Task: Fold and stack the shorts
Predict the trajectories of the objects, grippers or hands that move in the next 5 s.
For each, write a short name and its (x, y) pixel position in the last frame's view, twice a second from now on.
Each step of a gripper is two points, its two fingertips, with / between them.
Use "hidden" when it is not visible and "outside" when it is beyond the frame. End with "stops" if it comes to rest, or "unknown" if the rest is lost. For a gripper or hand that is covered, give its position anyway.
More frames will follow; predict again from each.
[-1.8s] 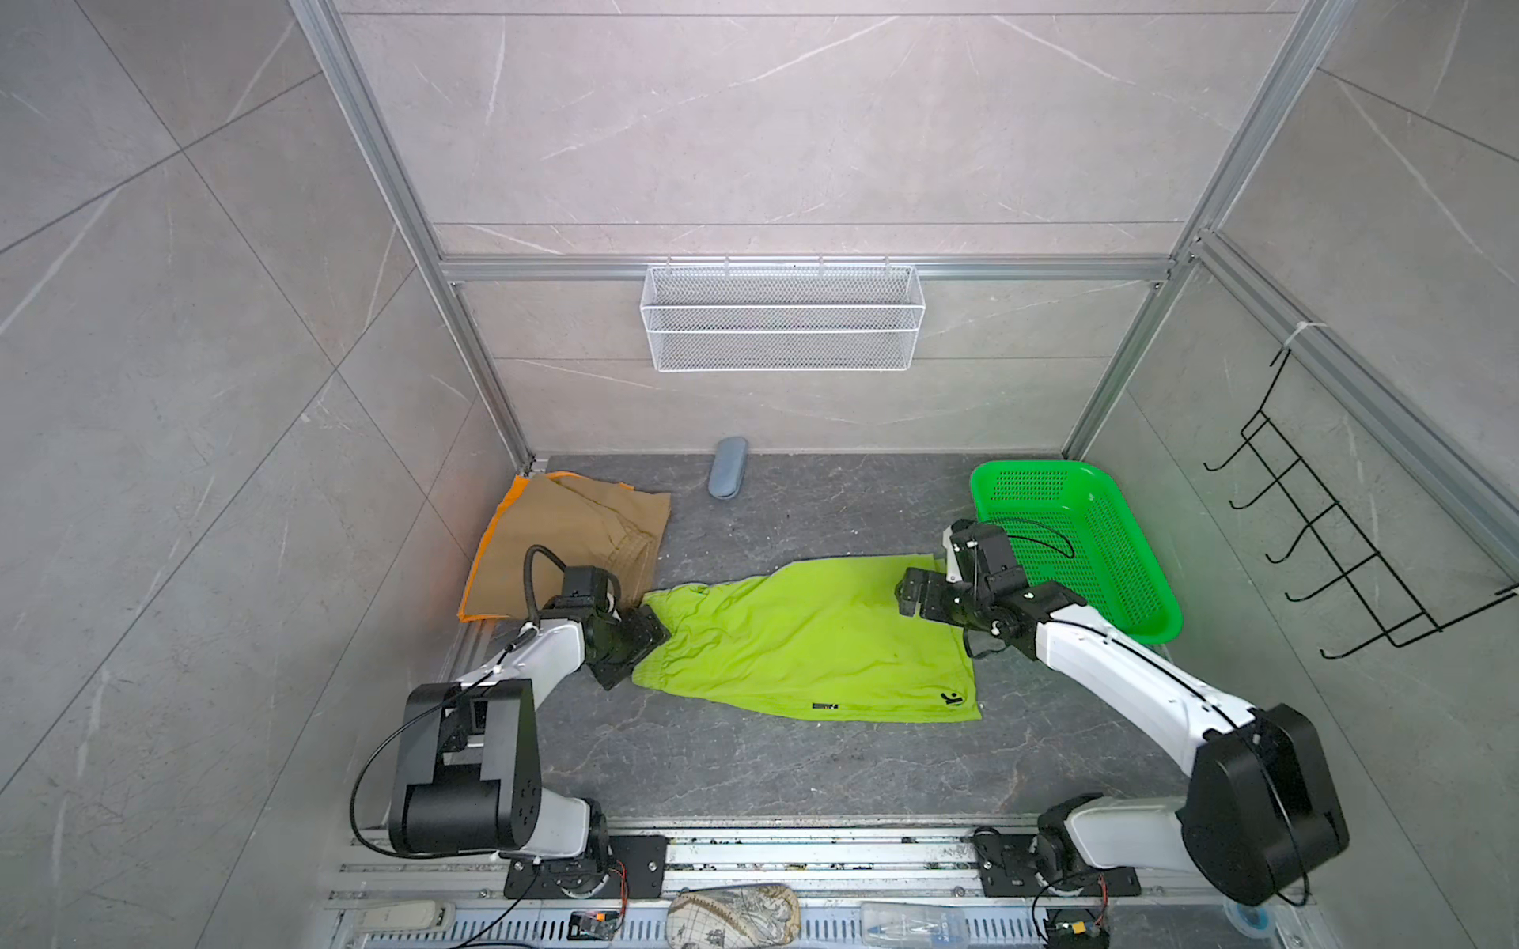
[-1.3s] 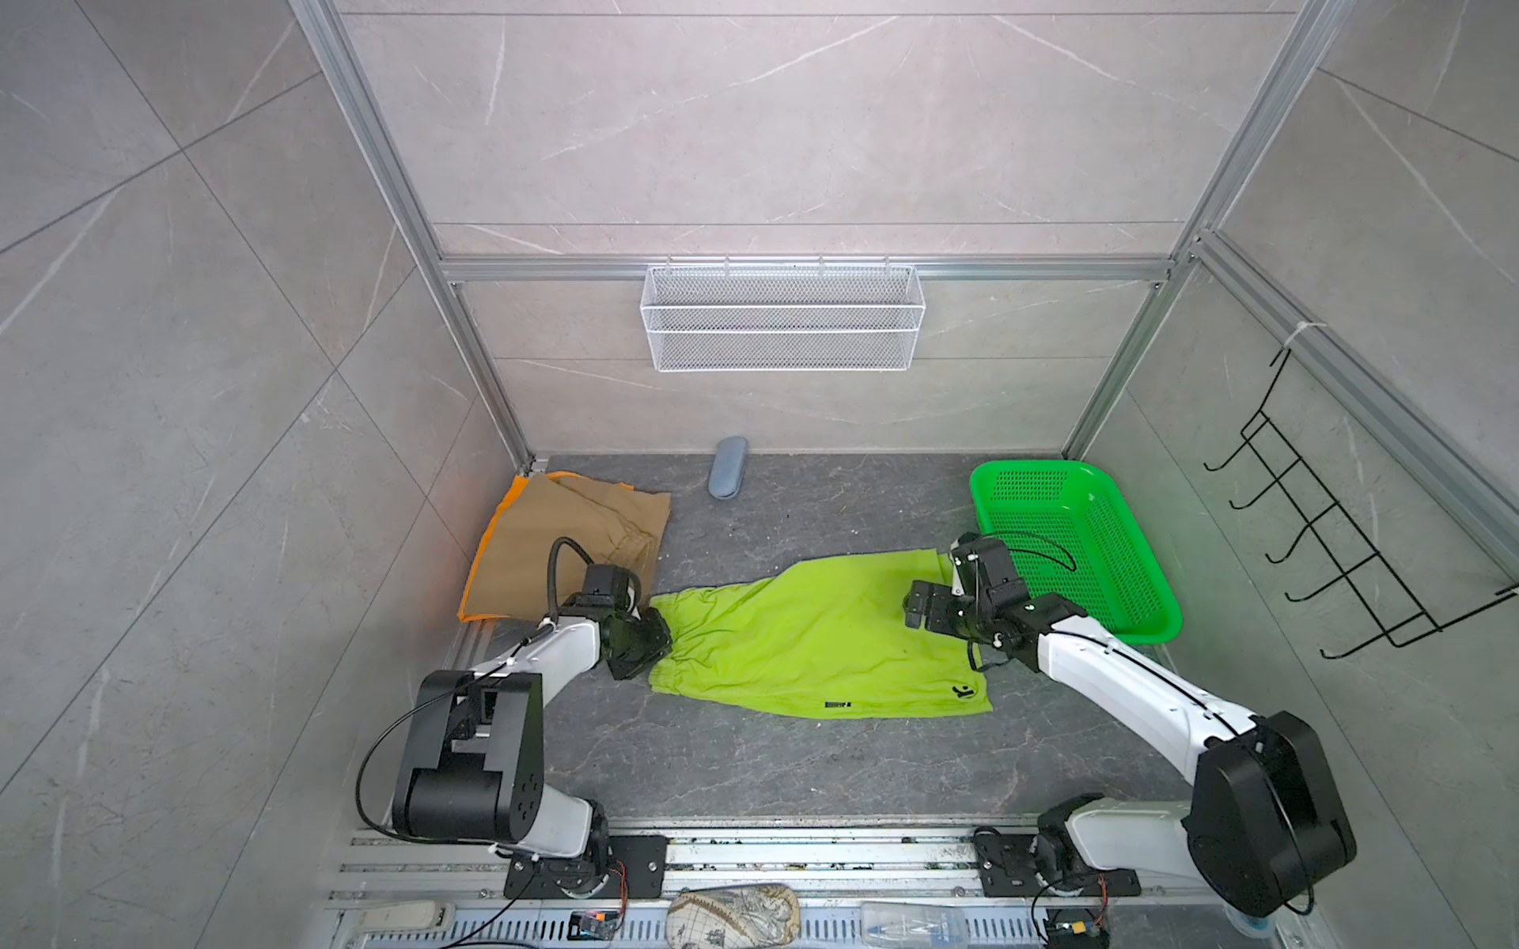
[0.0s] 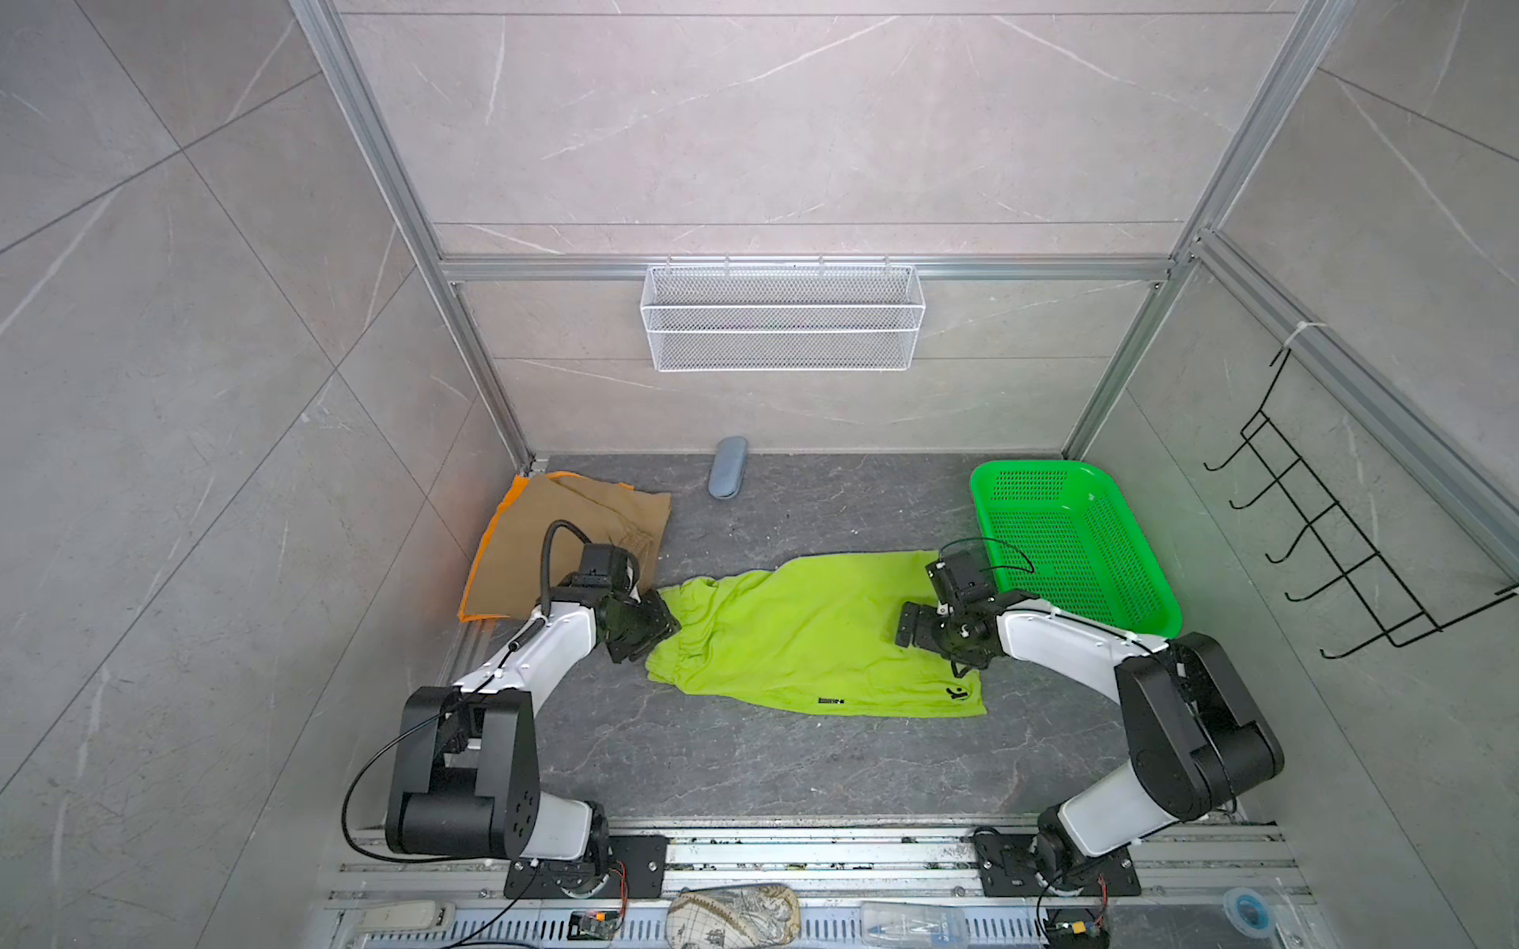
lime green shorts: (831, 636) (832, 635) (834, 634) (838, 633) (833, 616) (826, 601) (813, 593) stops
robot's left gripper: (662, 640)/(679, 627) (651, 663)/(682, 642) (645, 677)/(695, 653) (680, 662)/(694, 660) (688, 654)/(692, 654) (680, 593)/(684, 593) (669, 564)/(674, 564) (681, 558)/(686, 558) stops
robot's right gripper: (900, 633)/(954, 650) (910, 630)/(964, 649) (908, 626)/(961, 646) (906, 623)/(958, 643) (906, 620)/(958, 641) (890, 581)/(937, 603) (859, 561)/(904, 587) (775, 490)/(803, 527) (757, 501)/(783, 537) (760, 523)/(785, 563) (753, 581)/(779, 620)

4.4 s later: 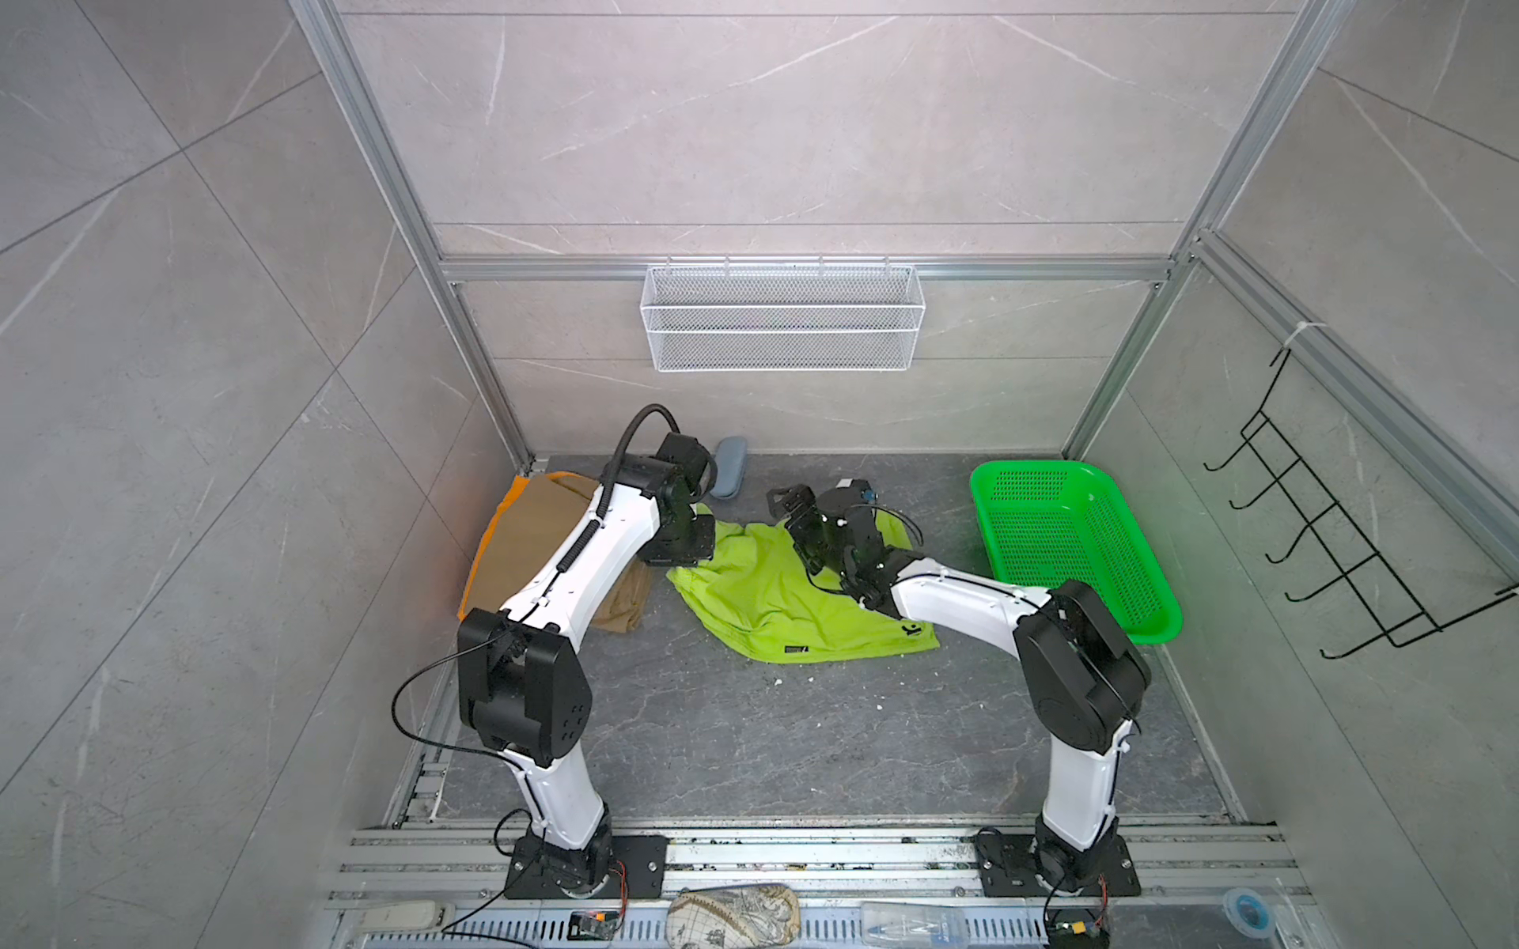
robot's left gripper: (687, 562)/(692, 562) (687, 562)/(692, 562) (677, 555)/(682, 555) (676, 527)/(681, 529) (752, 533)/(757, 534) (789, 545)/(799, 547) (785, 538)/(838, 539) (747, 546)/(790, 520) (758, 616)/(792, 582) (748, 587)/(790, 564) (719, 584)/(763, 566)
robot's right gripper: (769, 495)/(794, 535) (751, 581)/(779, 620) (794, 538)/(826, 577) (844, 583)/(890, 615) (835, 595)/(879, 626) (828, 591)/(870, 621) (857, 598)/(899, 630) (836, 545)/(885, 567) (804, 549)/(845, 573) (827, 542)/(867, 566) (846, 596)/(889, 617)

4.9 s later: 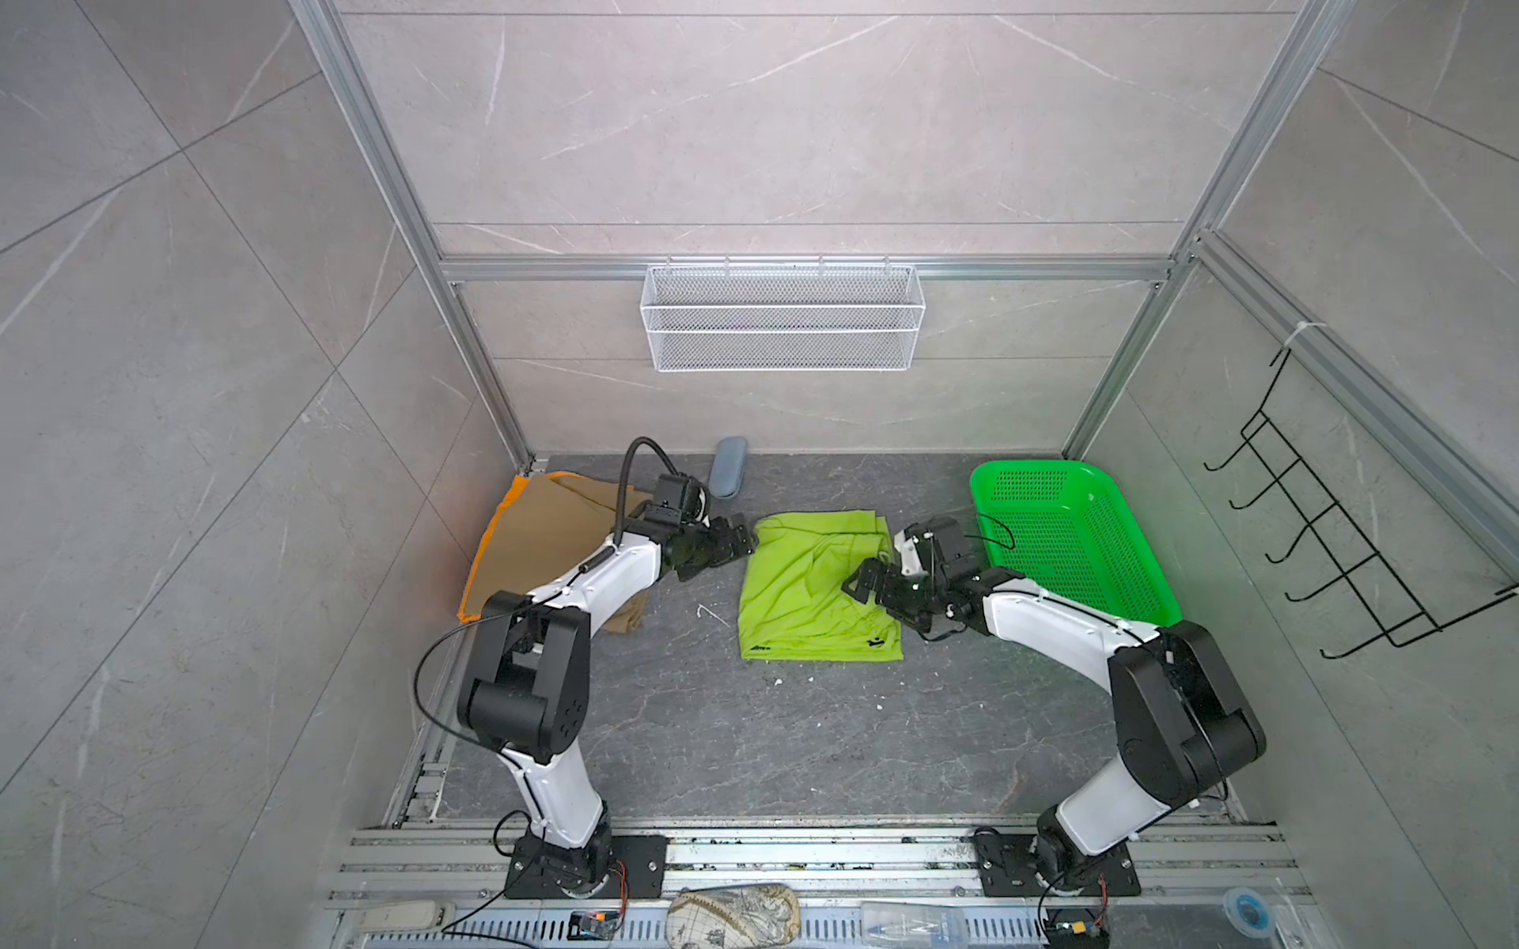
lime green shorts: (821, 588) (821, 588) (820, 588) (797, 586) (712, 575) (654, 561) (617, 531) (600, 533) (588, 537) (579, 542) (572, 550)
robot's left gripper: (715, 560)/(760, 542) (740, 600)/(779, 585) (762, 599)/(767, 597) (745, 566)/(746, 566) (651, 528)/(652, 529) (626, 499)/(627, 499) (584, 482)/(585, 482) (533, 520)/(534, 520) (520, 525)/(521, 525) (506, 530)/(507, 530) (494, 546)/(544, 520)
robot's right gripper: (843, 586)/(886, 608) (859, 593)/(903, 614) (850, 572)/(888, 598) (850, 570)/(887, 597) (815, 568)/(853, 589) (797, 574)/(836, 594) (794, 575)/(832, 595) (789, 570)/(826, 591) (786, 570)/(825, 590) (789, 575)/(830, 594) (825, 560)/(875, 568)

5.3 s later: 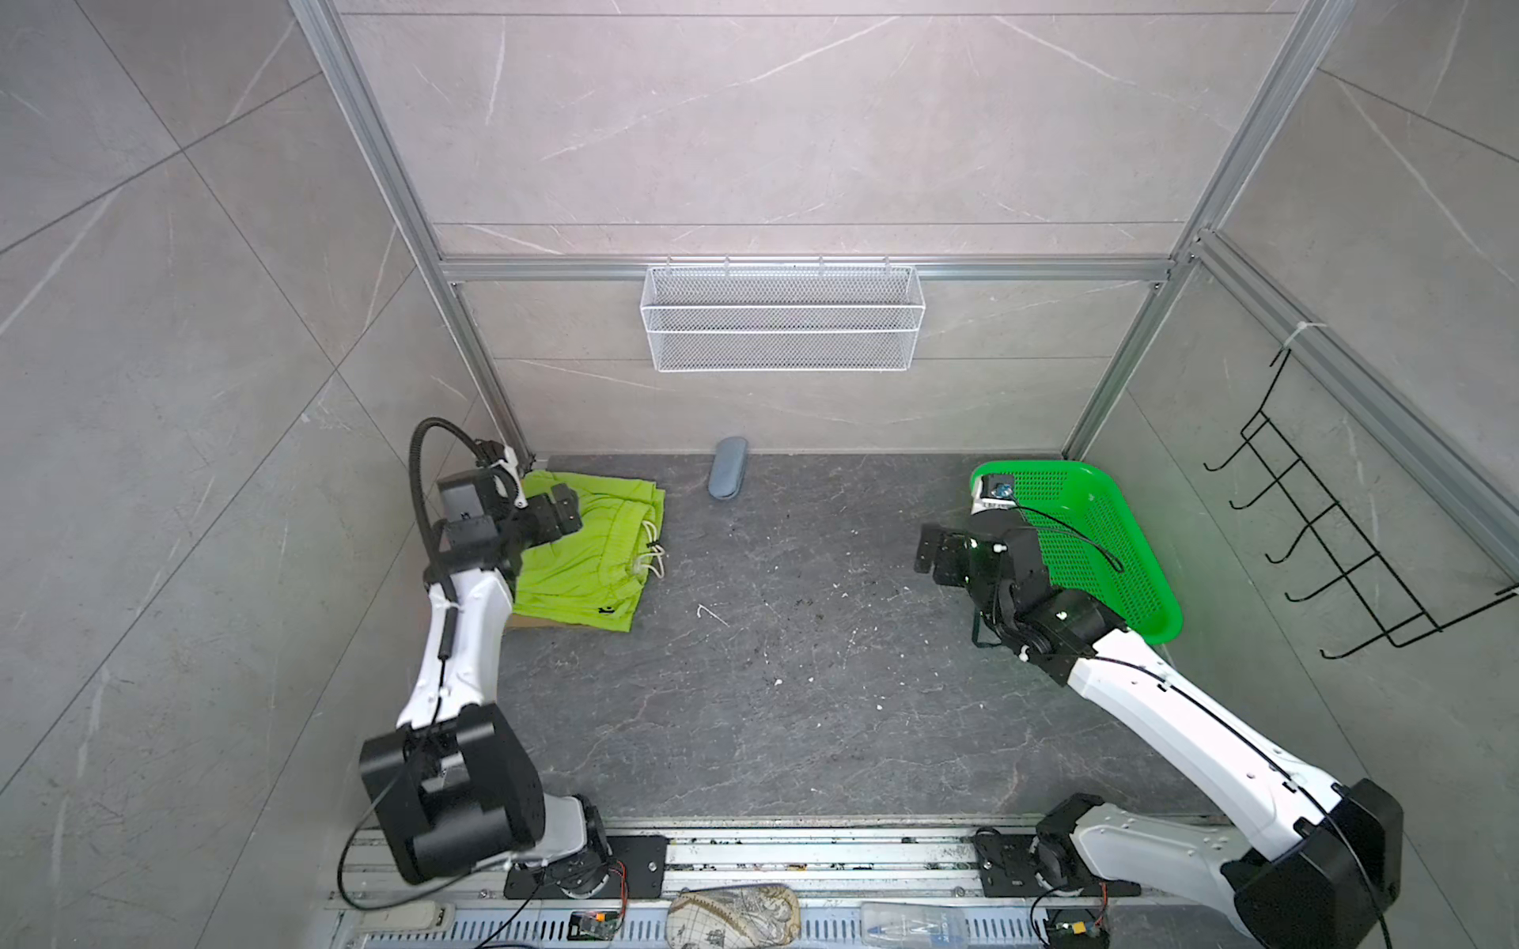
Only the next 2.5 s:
robot's left gripper: (518, 515)/(574, 497) (546, 618)/(603, 599) (553, 611)/(609, 595) (568, 604)/(624, 594) stops
robot's right gripper: (922, 528)/(988, 535) (1000, 576)/(1065, 589) (994, 584)/(1057, 600) (990, 576)/(1053, 594) (982, 564)/(1043, 575) (978, 564)/(1039, 573)

